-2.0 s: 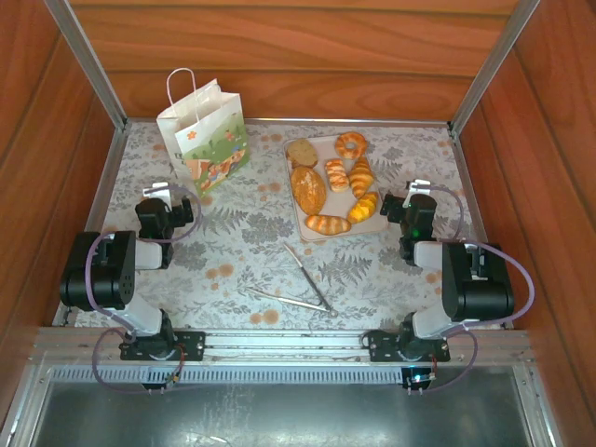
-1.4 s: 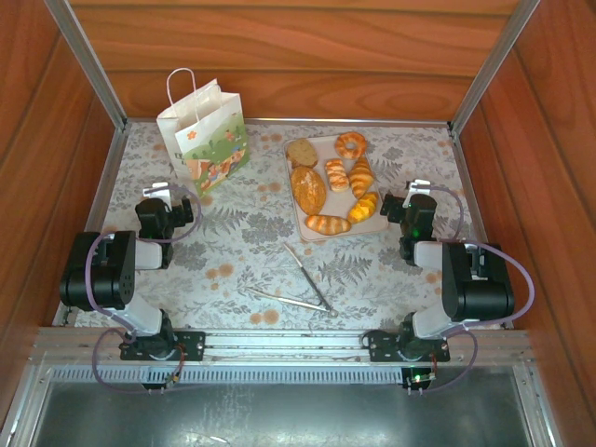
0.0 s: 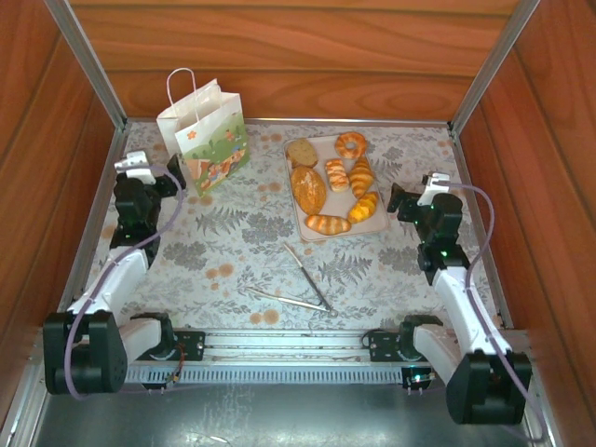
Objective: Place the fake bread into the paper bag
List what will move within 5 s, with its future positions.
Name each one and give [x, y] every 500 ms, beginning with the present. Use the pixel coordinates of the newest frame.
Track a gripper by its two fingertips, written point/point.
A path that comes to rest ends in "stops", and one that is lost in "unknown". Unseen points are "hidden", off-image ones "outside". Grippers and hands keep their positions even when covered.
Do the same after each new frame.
printed paper bag: [205, 140] [205, 140] [205, 140] [205, 140] [204, 140] [207, 148] [218, 167] [222, 177] stops
robot's left gripper: [140, 163]/[176, 157] [177, 106]/[213, 112] [195, 112]/[219, 118] [197, 116]/[212, 121] [205, 121]/[205, 121] [208, 120]/[209, 120] [220, 144]/[221, 144] [223, 144]/[247, 149] [153, 166]/[190, 166] [139, 214]/[164, 197] [131, 213]/[155, 194]
robot's right gripper: [393, 186]/[426, 191] [370, 195]/[397, 196] [367, 201]/[393, 202] [367, 201]/[394, 202] [368, 201]/[394, 201] [369, 202]/[396, 203] [370, 202]/[397, 204] [371, 204]/[399, 205] [346, 218]/[373, 206] [296, 272]/[314, 242] [294, 303]/[312, 274]

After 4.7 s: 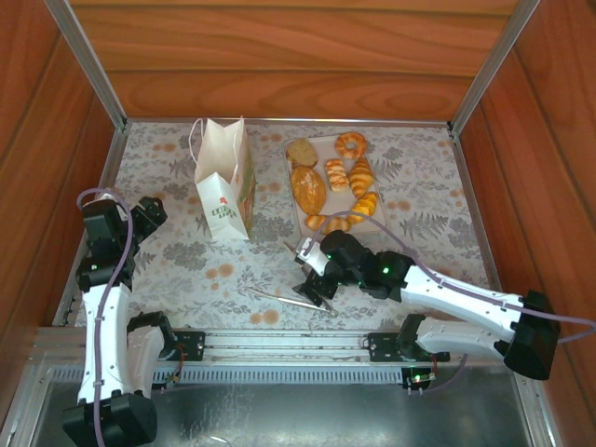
metal tongs: [296, 286] [296, 286] [296, 286] [296, 286] [296, 286] [297, 275] [316, 256] [347, 232] [362, 213] [354, 205] [344, 200]
robot's left gripper: [136, 219]/[159, 200] [130, 212]/[154, 193] [129, 211]/[153, 193] [129, 211]/[153, 193] [128, 211]/[152, 193] [127, 211]/[152, 193] [124, 204]/[149, 186] [134, 165]/[157, 152] [177, 152]/[197, 144] [185, 163]/[202, 156] [186, 164]/[199, 158]
robot's right gripper: [295, 288]/[312, 258] [294, 307]/[315, 280] [297, 311]/[320, 286] [293, 307]/[317, 284] [294, 307]/[317, 284] [295, 301]/[313, 283] [303, 271]/[323, 261] [333, 243]/[356, 239] [361, 215]/[384, 217] [355, 209]/[376, 211] [337, 210]/[358, 211]

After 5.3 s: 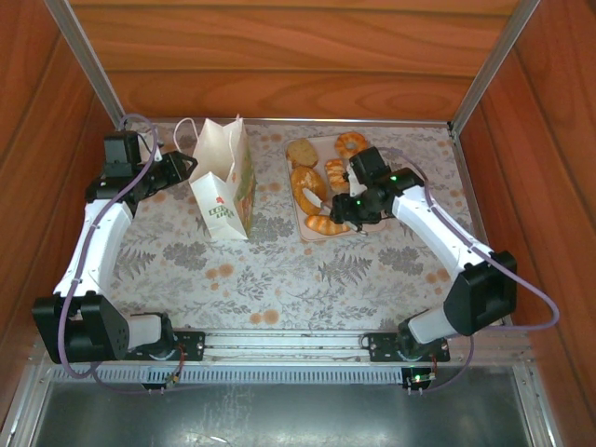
metal tongs: [337, 207] [332, 208] [325, 207] [325, 204] [331, 196] [330, 174] [293, 139] [250, 141] [244, 154] [245, 162] [250, 168]
large oval bread loaf: [308, 190] [308, 190] [308, 190] [308, 189] [310, 176] [304, 139] [258, 82] [214, 81] [216, 99] [219, 112] [223, 119]
robot's left gripper: [186, 165]/[196, 161] [187, 165]/[195, 162] [188, 165]/[195, 162] [188, 165]/[196, 162] [192, 164]/[194, 163] [196, 163]/[196, 163] stops
robot's right gripper: [331, 218]/[352, 218] [323, 222]/[344, 222] [318, 219]/[339, 219] [319, 217]/[335, 216] [324, 206]/[339, 206] [325, 187]/[339, 186] [293, 149]/[308, 146] [243, 152]/[256, 149] [239, 167]/[252, 166] [242, 174]/[255, 173] [246, 180]/[259, 178]

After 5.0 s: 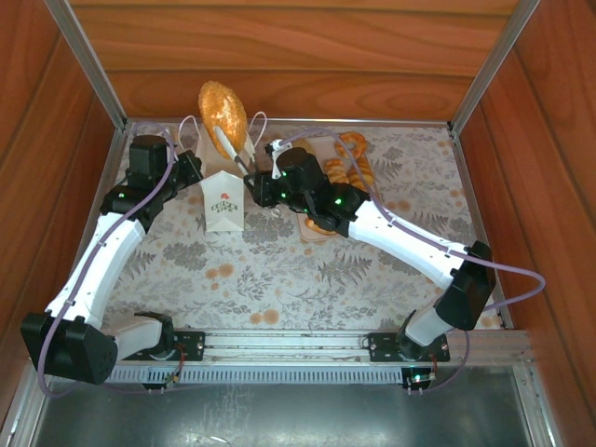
printed paper bag: [224, 172] [225, 173] [226, 173] [230, 174] [236, 175] [238, 176] [239, 177] [240, 178] [243, 177] stops
metal tongs: [250, 168] [254, 171] [256, 173] [265, 182] [273, 185] [274, 185] [274, 183] [277, 186] [280, 179] [280, 175] [276, 174]
large oval bread loaf: [223, 119] [227, 123] [228, 126] [235, 141] [243, 147] [245, 149] [241, 151] [244, 156] [249, 151] stops
robot's left gripper: [200, 161]/[200, 160] [200, 161]/[200, 161] [199, 161]/[200, 161] [201, 160]/[201, 160] [209, 165]/[210, 165] [212, 166]/[212, 166] [215, 166]/[215, 166] [214, 167]/[214, 166] [220, 167]/[220, 167] stops
robot's right gripper: [246, 180]/[259, 178] [251, 182]/[265, 180] [253, 185]/[267, 182] [262, 191]/[276, 187] [277, 200]/[292, 195] [273, 196]/[287, 191] [272, 194]/[286, 188] [280, 199]/[294, 192] [283, 188]/[297, 182] stops

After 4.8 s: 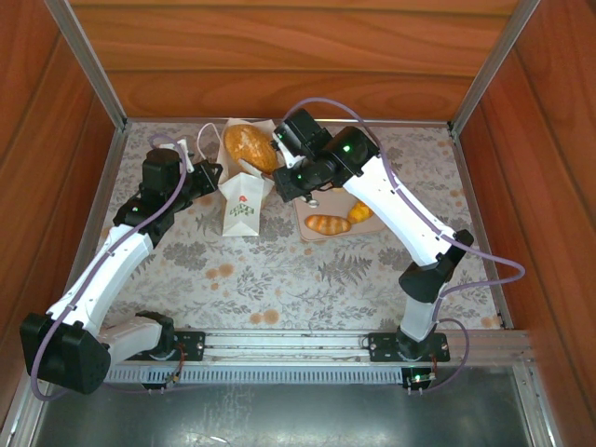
metal tongs: [277, 175] [274, 172] [287, 153] [309, 134] [355, 165] [360, 194] [356, 196] [352, 191] [349, 188] stops
robot's left gripper: [220, 167]/[220, 166] [220, 167]/[220, 167] [221, 168]/[221, 168] [208, 171]/[224, 165] [167, 163]/[197, 158] [152, 189]/[183, 184] [182, 195]/[212, 199] [186, 185]/[217, 199] stops
robot's right gripper: [279, 188]/[298, 181] [275, 185]/[297, 176] [276, 175]/[297, 168] [304, 148]/[324, 142] [353, 173]/[373, 173] [354, 206]/[373, 206] [352, 212]/[371, 212] [346, 205]/[363, 205] [342, 201]/[360, 201] stops

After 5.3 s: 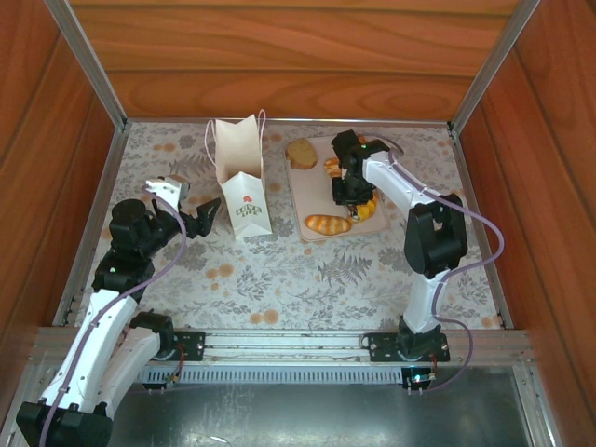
metal tongs: [346, 190] [353, 185] [353, 169] [340, 157] [302, 153] [270, 154] [264, 167] [275, 175] [276, 176] [274, 176] [270, 173]
small striped pastry: [336, 173] [341, 171] [334, 136] [314, 108] [269, 101] [232, 103] [229, 125] [242, 140] stops
robot's left gripper: [190, 185]/[219, 199] [182, 183]/[211, 193] [173, 150]/[194, 151] [198, 146]/[217, 144] [203, 160]/[218, 158] [207, 169]/[216, 166] [206, 168]/[213, 166] [208, 166]/[210, 166] stops
robot's right gripper: [341, 203]/[353, 203] [347, 199]/[359, 199] [356, 184]/[368, 185] [341, 162]/[352, 161] [304, 160]/[314, 157] [270, 166]/[279, 164] [261, 178]/[270, 176] [274, 185]/[284, 183] [276, 186]/[286, 182] stops

